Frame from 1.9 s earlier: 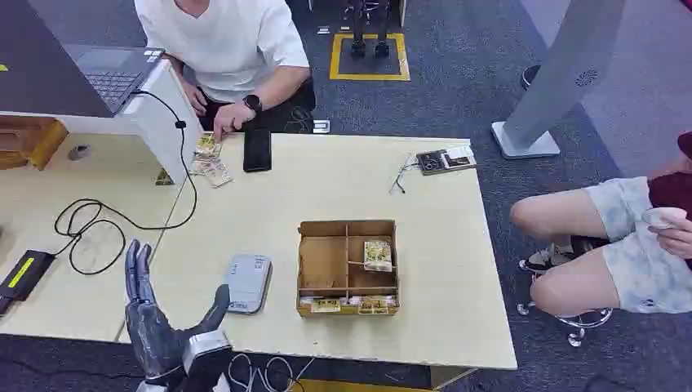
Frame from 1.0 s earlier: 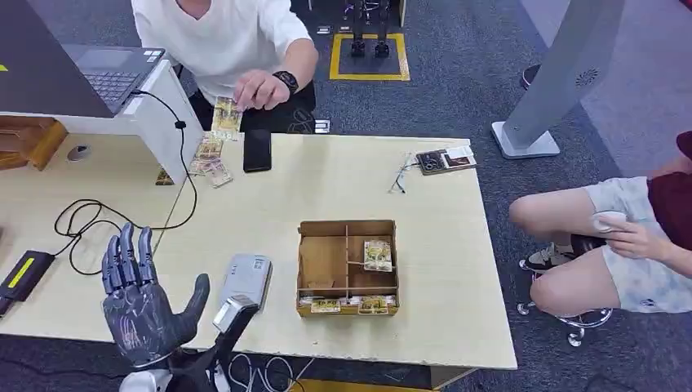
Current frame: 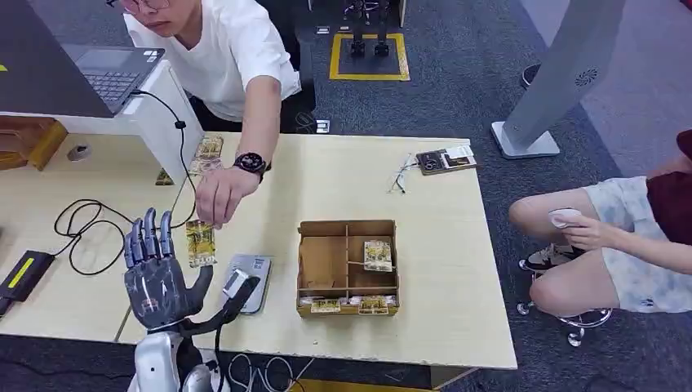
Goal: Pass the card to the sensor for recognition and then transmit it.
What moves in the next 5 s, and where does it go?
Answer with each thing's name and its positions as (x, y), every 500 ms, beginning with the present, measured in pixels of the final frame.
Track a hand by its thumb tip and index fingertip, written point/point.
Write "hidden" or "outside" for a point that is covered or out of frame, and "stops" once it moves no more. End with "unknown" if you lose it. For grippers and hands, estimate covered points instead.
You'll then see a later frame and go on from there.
yellow picture card: (201, 243) (206, 240) (200, 231) (189, 236) (181, 240) hidden hidden hidden hidden hidden hidden
robot hand: (208, 267)/(166, 212) (214, 260)/(188, 211) (198, 235)/(194, 226) (186, 240)/(183, 232) (182, 249)/(180, 240) (203, 270)/(202, 261) (225, 291)/(224, 281) (245, 309)/(243, 299) (250, 311)/(249, 301) (244, 296)/(244, 286) (242, 275)/(239, 265)
man's hand with wristwatch (right in image): (201, 217)/(209, 224) (210, 217)/(218, 224) (213, 208)/(222, 214) (267, 184)/(273, 192) (310, 166)/(314, 174) stops
seated bystander's hand: (569, 217)/(556, 219) (569, 212)/(558, 215) (572, 213)/(562, 217) (576, 228)/(565, 231) (578, 241)/(566, 244) (577, 245)/(565, 250) (577, 250)/(564, 255) (576, 251)/(563, 256) (570, 244)/(558, 247) (556, 224)/(544, 226) (552, 218)/(541, 222)

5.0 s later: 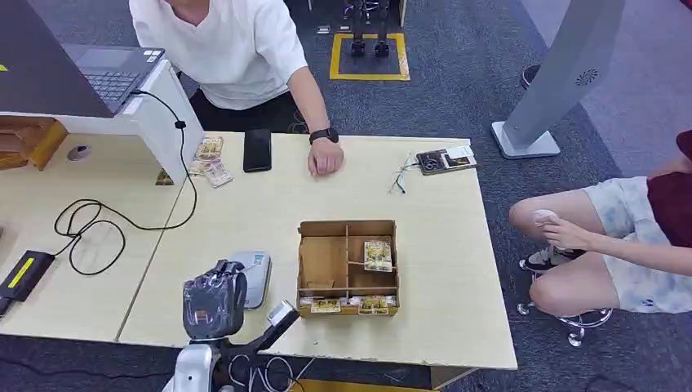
yellow picture card: hidden hidden hidden hidden hidden hidden (165, 222) (156, 210) (173, 215) (195, 175) (208, 143)
robot hand: (242, 275)/(239, 265) (245, 277)/(242, 267) (244, 277)/(244, 265) (245, 273)/(246, 261) (246, 271)/(247, 259) (245, 254)/(243, 243) (169, 224)/(161, 215) (157, 219)/(152, 208) (176, 215)/(171, 206) (208, 224)/(181, 188) (234, 231)/(190, 180)
man's hand with wristwatch (right in image): (310, 167)/(314, 175) (310, 167)/(314, 175) (310, 167)/(314, 175) (311, 168)/(314, 177) (259, 161)/(263, 183) (243, 176)/(242, 207) (224, 154)/(211, 186) (164, 129)/(158, 174) (160, 158)/(174, 203) (194, 143)/(198, 165) (212, 125)/(209, 132)
seated bystander's hand: (552, 218)/(541, 222) (543, 220)/(531, 224) (541, 228)/(530, 232) (541, 234)/(529, 238) (546, 229)/(533, 233) (570, 204)/(559, 209) (575, 189)/(563, 195) (559, 177)/(546, 182) (549, 172)/(537, 177) (564, 174)/(552, 179) (589, 175)/(580, 182)

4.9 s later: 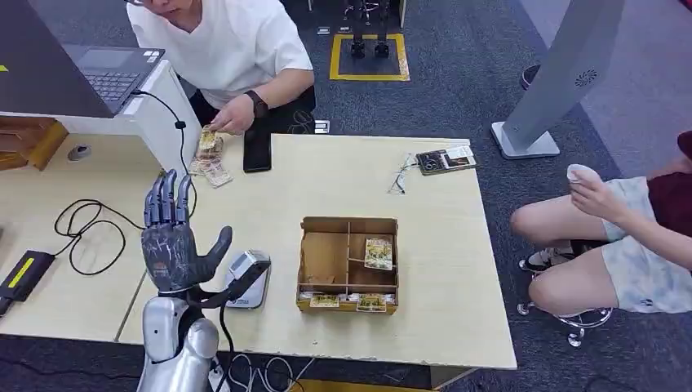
robot hand: (228, 228)/(187, 178) (255, 240)/(201, 192) (290, 292)/(244, 237) (301, 308)/(264, 250) (312, 323)/(283, 263) (322, 333)/(300, 271) (325, 319)/(309, 261) (322, 308)/(312, 251) (322, 308)/(316, 252) (329, 319)/(331, 267) (332, 324)/(340, 272)
man's hand with wristwatch (right in image): (212, 123)/(209, 130) (214, 130)/(211, 140) (208, 133)/(203, 145) (238, 142)/(236, 153) (269, 151)/(269, 161) (293, 158)/(295, 168) stops
seated bystander's hand: (580, 173)/(570, 181) (627, 184)/(619, 188) (656, 194)/(647, 203) (637, 191)/(627, 197) (618, 188)/(607, 192) (601, 185)/(591, 188) (597, 181)/(587, 184) (594, 179)/(584, 183) (596, 180)/(585, 184) (596, 180)/(585, 184) (591, 183)/(580, 188)

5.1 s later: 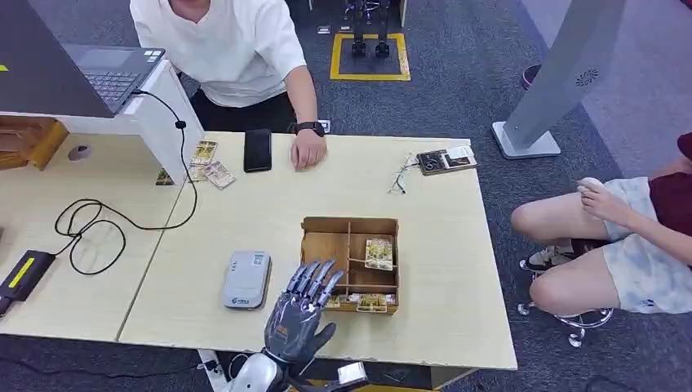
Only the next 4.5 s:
yellow picture card: (325, 301) (325, 301) (325, 301) (325, 301) hidden hidden (315, 282) hidden hidden (238, 209)
robot hand: (332, 324)/(342, 272) (324, 328)/(332, 276) (327, 331)/(336, 279) (328, 320)/(335, 291) (327, 311)/(331, 299) (325, 301)/(327, 291) (322, 286)/(321, 277) (270, 251)/(269, 243) (259, 233)/(256, 224) (248, 215)/(244, 205)
man's hand with wristwatch (right in image): (293, 158)/(295, 168) (293, 158)/(295, 168) (293, 158)/(295, 168) (293, 158)/(295, 168) (293, 158)/(295, 168) (293, 158)/(295, 168) (293, 158)/(295, 168) (278, 153)/(289, 173) (264, 176)/(271, 191) (250, 199)/(254, 209)
seated bystander's hand: (589, 184)/(578, 188) (586, 186)/(575, 191) (586, 185)/(575, 190) (586, 185)/(575, 189) (587, 185)/(577, 189) (591, 182)/(580, 186) (596, 175)/(584, 181) (576, 173)/(563, 178) (565, 167)/(553, 171) (555, 160)/(542, 164)

